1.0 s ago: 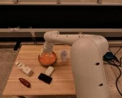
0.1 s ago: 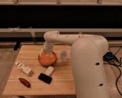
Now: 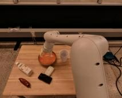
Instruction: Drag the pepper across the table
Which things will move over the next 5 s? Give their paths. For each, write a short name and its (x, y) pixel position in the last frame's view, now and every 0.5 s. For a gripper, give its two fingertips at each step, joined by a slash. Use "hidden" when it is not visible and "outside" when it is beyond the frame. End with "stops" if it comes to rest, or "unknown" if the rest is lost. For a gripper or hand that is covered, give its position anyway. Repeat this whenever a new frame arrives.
robot's right gripper: (40, 56)/(50, 57) (40, 56)/(50, 57) (40, 56)/(50, 57) (40, 57)/(50, 57) (31, 63)/(42, 61) (20, 76)/(32, 69) (17, 90)/(28, 80) (22, 91)/(33, 81) (23, 92)/(33, 82) (23, 93)/(32, 84) (27, 89)/(29, 86)

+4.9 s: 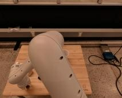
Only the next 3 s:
dark red pepper: (25, 83) (26, 82) (30, 83) (37, 84) (43, 83) (50, 83) (56, 82)
black brush with white handle: (47, 75) (47, 75) (47, 75) (47, 75) (49, 75) (53, 73) (56, 71)
robot's right gripper: (26, 90)/(30, 86) (29, 87)/(30, 86) (33, 88)/(33, 87) (38, 89)/(39, 88) (44, 88)/(45, 87) (50, 87)/(51, 86) (52, 89)/(60, 85)

